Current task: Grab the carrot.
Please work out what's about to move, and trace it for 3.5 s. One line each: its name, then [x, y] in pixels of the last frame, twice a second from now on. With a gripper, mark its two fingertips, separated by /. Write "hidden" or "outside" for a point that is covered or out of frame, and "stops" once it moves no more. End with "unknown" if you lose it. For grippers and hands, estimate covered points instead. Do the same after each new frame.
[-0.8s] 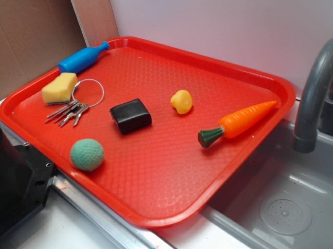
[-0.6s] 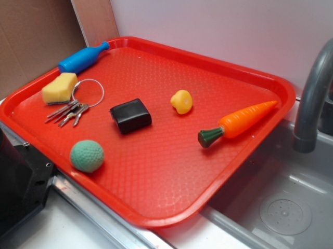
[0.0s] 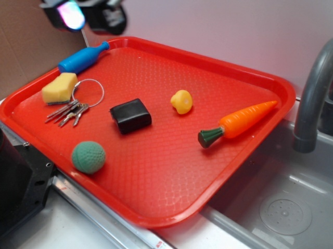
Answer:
orange toy carrot: [238, 122] [238, 122] [238, 122] [238, 122] [231, 116] [214, 115] [157, 58] hidden
yellow rubber duck: [182, 102] [182, 102] [182, 102] [182, 102] [180, 102] [172, 101] [169, 101] [169, 101]
black robot gripper: [74, 30]/[102, 33] [139, 53]/[172, 55] [173, 79]/[205, 90] [207, 105]/[238, 125] [208, 113]/[236, 134] [194, 116]/[219, 137] [137, 63]/[164, 74] outside

